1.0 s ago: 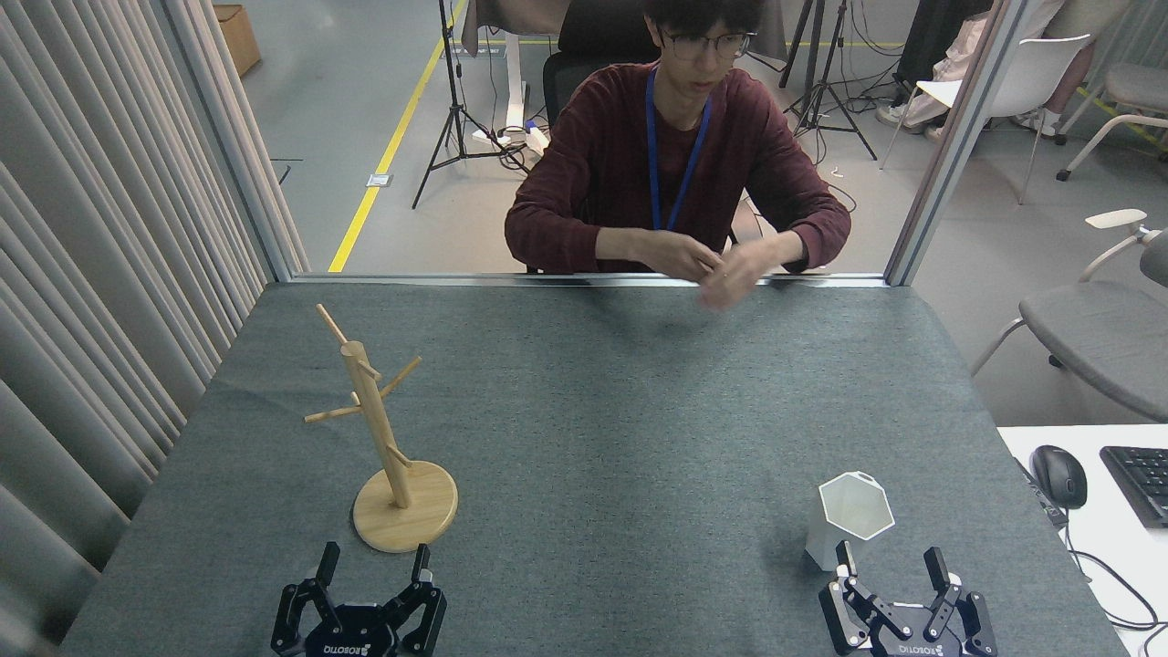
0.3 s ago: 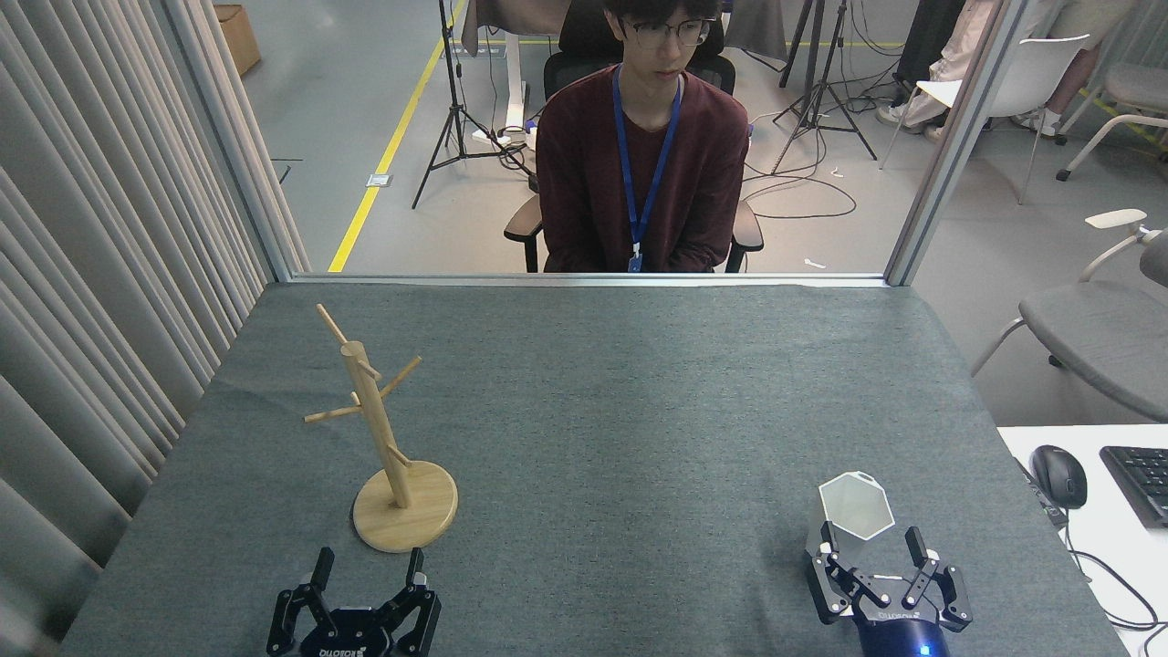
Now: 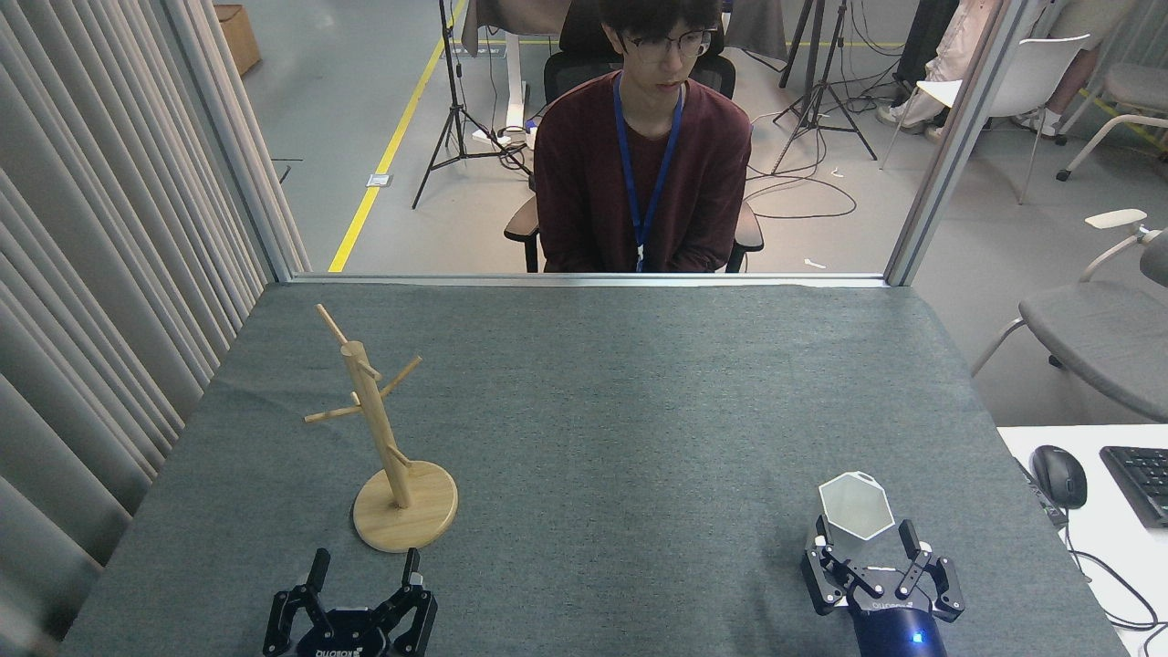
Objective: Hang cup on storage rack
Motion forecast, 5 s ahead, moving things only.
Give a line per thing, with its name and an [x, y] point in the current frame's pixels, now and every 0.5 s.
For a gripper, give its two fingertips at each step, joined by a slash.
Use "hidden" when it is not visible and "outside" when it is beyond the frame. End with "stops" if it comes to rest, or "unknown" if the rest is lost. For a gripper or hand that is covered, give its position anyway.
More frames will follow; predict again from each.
white hexagonal cup: [849, 520] [849, 520] [850, 500] [705, 444] [612, 455] [571, 486] [543, 510] [532, 529] stops
robot's left gripper: [328, 549]/[410, 547] [326, 548]/[408, 545] [326, 537]/[409, 535] [443, 563]/[519, 575] [512, 533]/[589, 557] [513, 522]/[591, 546] [511, 520]/[590, 543] [501, 517]/[580, 537] [528, 507]/[562, 516] stops
robot's right gripper: [898, 521]/[822, 520] [889, 512]/[815, 510] [863, 490]/[823, 490] [720, 421]/[678, 429] [614, 435]/[569, 450] [582, 468]/[538, 486] [548, 496]/[505, 517] [539, 514]/[496, 536] [540, 513]/[497, 536] [564, 508]/[484, 550] [566, 480]/[481, 523]

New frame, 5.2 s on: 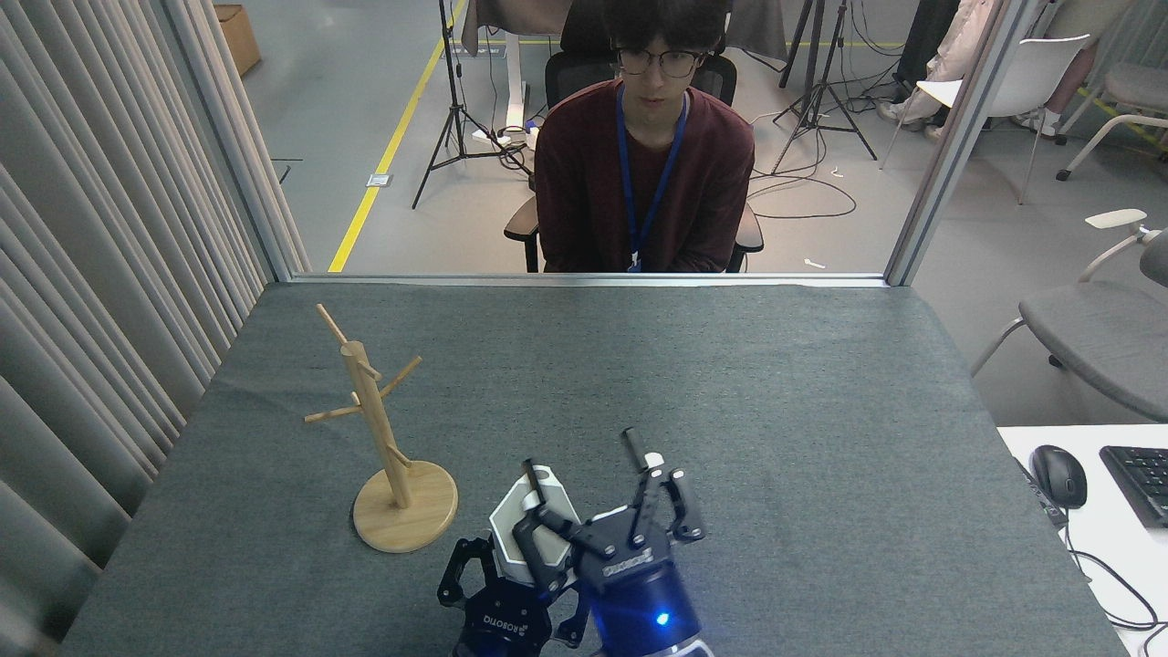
white hexagonal cup: [533, 526] [508, 527] [399, 520] [294, 489] [254, 466] [286, 454] [321, 452] [349, 456] [383, 458] [384, 465] [370, 469]
robot's left gripper: [527, 506]/[562, 516] [505, 506]/[541, 514] [388, 503]/[427, 505] [274, 475]/[311, 469] [234, 455]/[268, 447] [267, 440]/[301, 435] [293, 435]/[326, 434] [300, 447]/[375, 448] [355, 446]/[437, 456] [349, 513]/[428, 523] [361, 525]/[441, 526]
robot's right gripper: [623, 428]/[531, 458] [827, 524]/[749, 522] [854, 534]/[774, 536] [853, 530]/[773, 533] [853, 527]/[773, 530] [854, 521]/[774, 523] [851, 519]/[771, 521] [852, 520]/[772, 522] [853, 519]/[773, 521] [852, 519]/[772, 521] [868, 527]/[787, 530]

